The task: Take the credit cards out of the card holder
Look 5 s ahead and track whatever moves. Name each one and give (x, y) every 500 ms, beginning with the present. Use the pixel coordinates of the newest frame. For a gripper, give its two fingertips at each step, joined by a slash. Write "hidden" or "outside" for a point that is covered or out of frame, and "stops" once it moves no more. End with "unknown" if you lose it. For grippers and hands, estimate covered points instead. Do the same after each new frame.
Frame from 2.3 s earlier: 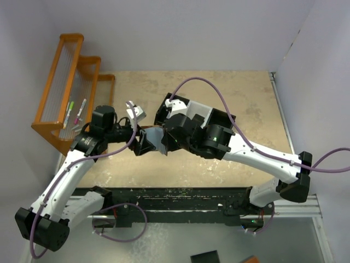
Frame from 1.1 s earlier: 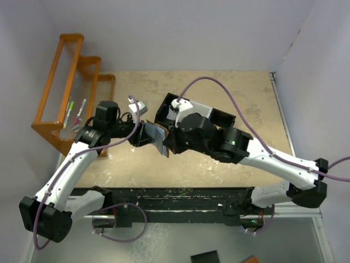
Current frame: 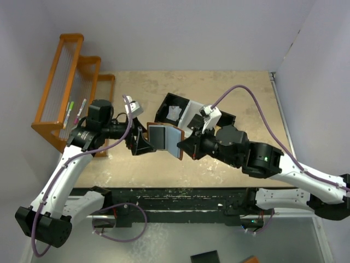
brown leather card holder: (166, 140) (165, 139) (167, 139) (164, 139) (162, 142) (160, 143) (160, 143) (161, 140) (160, 137) stops
black credit card: (157, 138) (156, 137) (156, 136) (153, 135) (152, 141) (150, 142) (150, 142) (151, 140) stops
robot's left gripper: (151, 135)/(156, 149) (149, 130)/(152, 142) (151, 135)/(148, 150) (153, 134)/(152, 140) (151, 141)/(149, 144) (153, 139)/(151, 144) (151, 141)/(151, 142) (151, 137)/(151, 138) stops
robot's right gripper: (178, 143)/(179, 143) (182, 145)/(182, 145) (181, 145)/(181, 145) (177, 144)/(177, 144) (175, 148)/(175, 148) (173, 148)/(174, 148) (174, 148)/(176, 146) (192, 134)/(200, 130) (154, 145)/(158, 139) (159, 148)/(160, 143) (159, 142)/(159, 140)

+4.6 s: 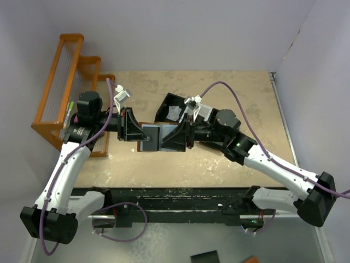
black credit card: (150, 139) (150, 138) (152, 139) (155, 141) (158, 141) (159, 142) (161, 144) (161, 144) (161, 144) (161, 143) (161, 141)
robot's left gripper: (151, 137)/(151, 137) (151, 137)/(151, 137) (152, 136)/(152, 137) (151, 138)/(151, 139) (151, 138)/(151, 138) (150, 140)/(150, 140) (150, 143)/(150, 143) (151, 143)/(150, 144) (150, 144)/(149, 145) (149, 142)/(149, 143) (151, 137)/(151, 138)
robot's right gripper: (161, 145)/(162, 140) (158, 141)/(158, 140) (157, 139)/(157, 139) (161, 141)/(161, 141) (165, 142)/(165, 142) (165, 143)/(165, 143) (169, 146)/(169, 146) (170, 147)/(170, 147) (167, 144)/(167, 144) stops

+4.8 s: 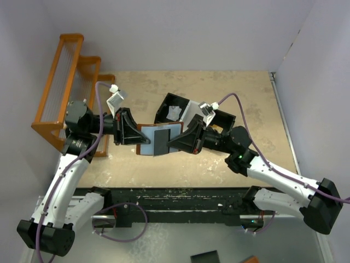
brown leather card holder: (160, 139) (161, 138) (160, 138) (160, 139) (156, 132) (153, 127) (153, 130) (155, 132) (158, 135) stops
black credit card: (161, 142) (161, 140) (160, 141) (165, 142) (174, 132) (186, 122) (197, 119) (196, 119) (196, 121) (195, 123) (195, 124)
robot's left gripper: (151, 139)/(151, 140) (152, 137)/(152, 137) (152, 138)/(152, 139) (152, 138)/(151, 139) (151, 126)/(151, 126) (148, 128)/(149, 129) (148, 130)/(148, 130) (149, 132)/(149, 133) (149, 137)/(149, 138) stops
robot's right gripper: (168, 142)/(168, 142) (167, 142)/(167, 142) (166, 142)/(166, 142) (172, 144)/(172, 144) (178, 137)/(178, 137) (189, 127)/(189, 127) (200, 119)/(200, 119) (198, 121)/(199, 121) (199, 120)/(199, 120) (200, 116)/(206, 118) (197, 121)/(201, 111)

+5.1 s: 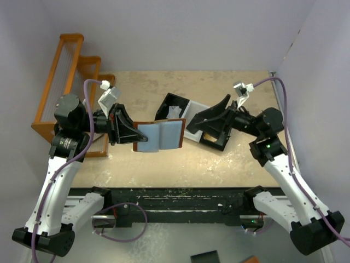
brown leather card holder: (159, 135) (160, 135) (162, 128) (163, 130) (159, 130) (155, 129) (157, 130) (161, 132) (162, 135) stops
robot's left gripper: (148, 136)/(148, 137) (149, 135)/(149, 136) (153, 130)/(152, 130) (143, 119)/(149, 128) (152, 127)/(158, 139) (153, 131)/(159, 142) (152, 133)/(157, 141) (153, 135)/(155, 139) (153, 135)/(154, 137) (155, 137)/(155, 137) (156, 138)/(156, 138)
robot's right gripper: (195, 124)/(197, 114) (185, 131)/(184, 124) (179, 132)/(179, 132) (178, 130)/(178, 130) (171, 131)/(171, 131) (162, 130)/(162, 130) (165, 131)/(165, 131) (171, 135)/(171, 135) (173, 140)/(173, 140) stops

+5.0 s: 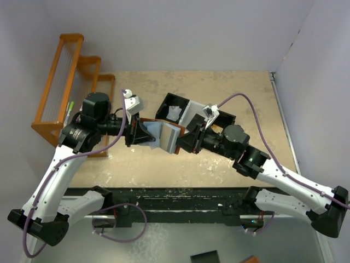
robot's left gripper: (156, 138)/(156, 138) (156, 137)/(156, 137) (139, 116)/(151, 132) (144, 122)/(151, 135) (149, 130)/(149, 139) (150, 136)/(150, 137) (151, 134)/(151, 134) stops
robot's right gripper: (172, 140)/(174, 139) (172, 140)/(172, 140) (174, 139)/(174, 139) (173, 143)/(173, 143) (172, 144)/(172, 143) (170, 142)/(170, 142) (171, 144)/(174, 140) (170, 144)/(171, 142) (172, 140)/(172, 140) (173, 133)/(176, 130) (172, 138)/(173, 135)

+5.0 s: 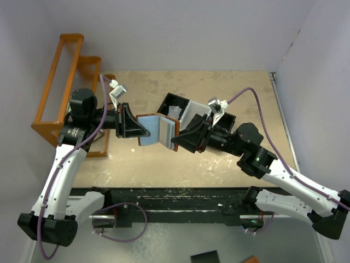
brown leather card holder: (158, 131) (159, 130) (160, 129) (157, 130) (157, 129) (160, 129) (164, 131) (167, 133) (164, 132) (160, 137) (160, 139)
robot's left gripper: (150, 132)/(150, 132) (150, 132)/(150, 132) (150, 132)/(150, 132) (150, 132)/(150, 133) (150, 131)/(150, 131) (150, 132)/(150, 132) (149, 130)/(149, 135) (150, 133)/(147, 146) (151, 128)/(151, 138) (150, 132)/(150, 135) (151, 131)/(151, 134)
robot's right gripper: (172, 138)/(173, 134) (174, 133)/(175, 132) (176, 130)/(177, 129) (166, 136)/(167, 135) (169, 129)/(170, 128) (168, 130)/(173, 127) (171, 131)/(172, 131) (180, 134)/(180, 134) (175, 131)/(175, 131) (170, 138)/(170, 138) (170, 138)/(170, 138)

